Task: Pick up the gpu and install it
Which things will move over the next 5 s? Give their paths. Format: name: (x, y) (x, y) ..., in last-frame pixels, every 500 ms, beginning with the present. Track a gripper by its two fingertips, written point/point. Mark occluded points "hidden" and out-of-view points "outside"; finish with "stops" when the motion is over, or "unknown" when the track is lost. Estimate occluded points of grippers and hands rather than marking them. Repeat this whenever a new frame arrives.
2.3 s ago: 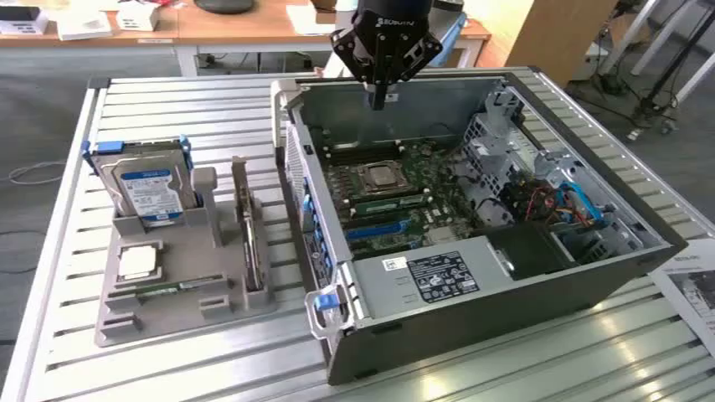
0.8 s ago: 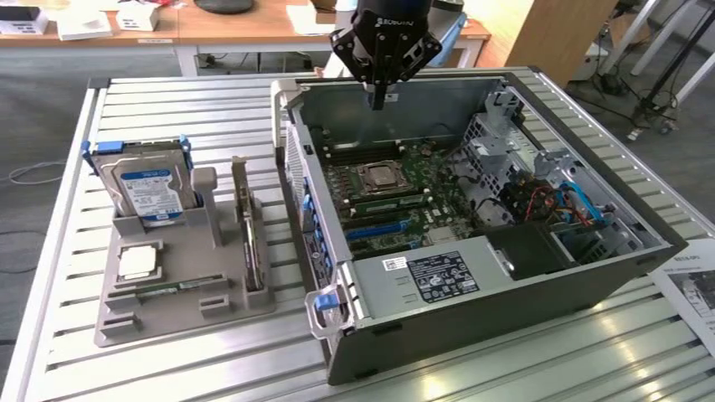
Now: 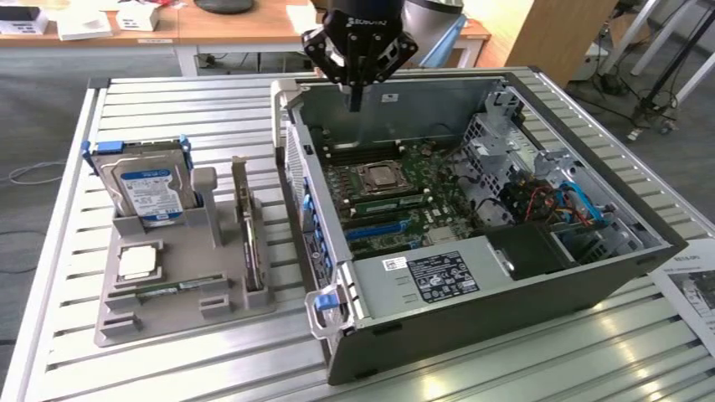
gripper: (351, 108)/(351, 108) (335, 110)/(334, 110) (323, 115)/(322, 115) (310, 120)/(310, 120) (296, 125)/(295, 125) (285, 132)/(285, 132) (275, 141)/(274, 141) (262, 152)/(261, 152) (248, 163)/(247, 163) (236, 173)/(236, 173) (232, 176)/(232, 176)

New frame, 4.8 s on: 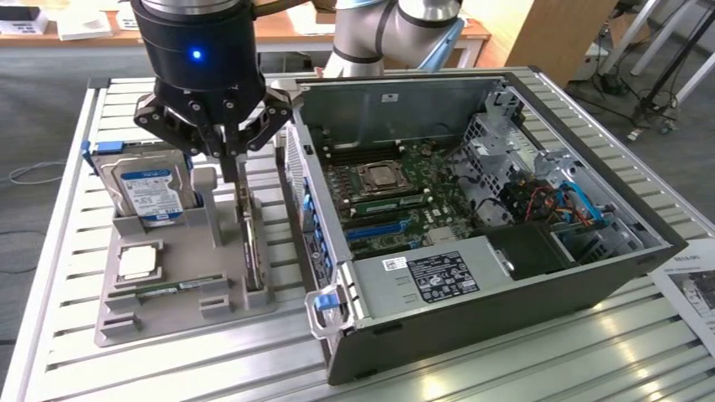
gripper: (233, 175)/(232, 176) (232, 176)/(232, 176) (232, 176)/(232, 176) (232, 176)/(231, 176) (242, 175)/(222, 177) (248, 174)/(216, 177) (250, 180)/(218, 183) (251, 186)/(219, 189) (251, 192)/(220, 195) (253, 198)/(223, 201) (255, 204)/(225, 207)

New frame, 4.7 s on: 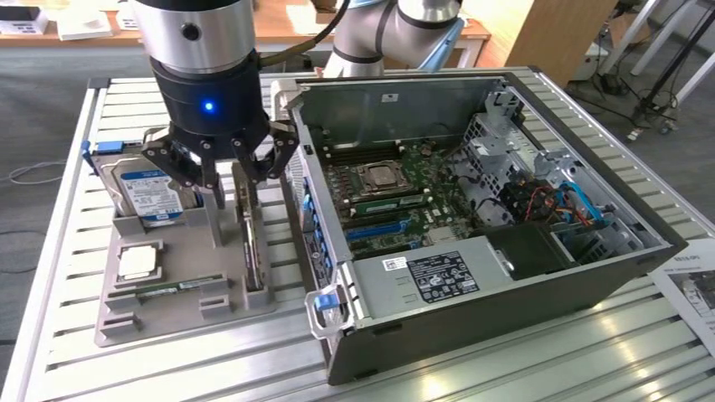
gripper: (254, 200)/(224, 204) (256, 206)/(226, 209) (258, 212)/(229, 215) (260, 217)/(232, 220) (262, 222)/(234, 225) (264, 226)/(236, 230) (265, 231)/(237, 234) (265, 235)/(238, 239) (266, 240)/(240, 243) (268, 243)/(239, 247) (270, 245)/(239, 250)

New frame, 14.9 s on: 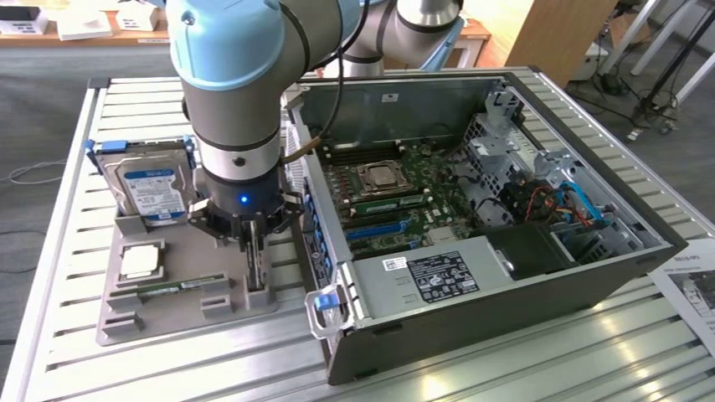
graphics card: (251, 234) (251, 233) (250, 229) (248, 223) (246, 215) (244, 206) (241, 194) (239, 183) (238, 171) (242, 157) (251, 141)
gripper: (259, 246)/(246, 247) (259, 245)/(246, 247) (258, 239)/(245, 241) (257, 232)/(243, 233) (255, 224)/(240, 225) (253, 213)/(238, 214) (251, 201)/(235, 202) (249, 188)/(233, 189) (248, 174)/(231, 175) (251, 158)/(234, 159) (260, 141)/(242, 141)

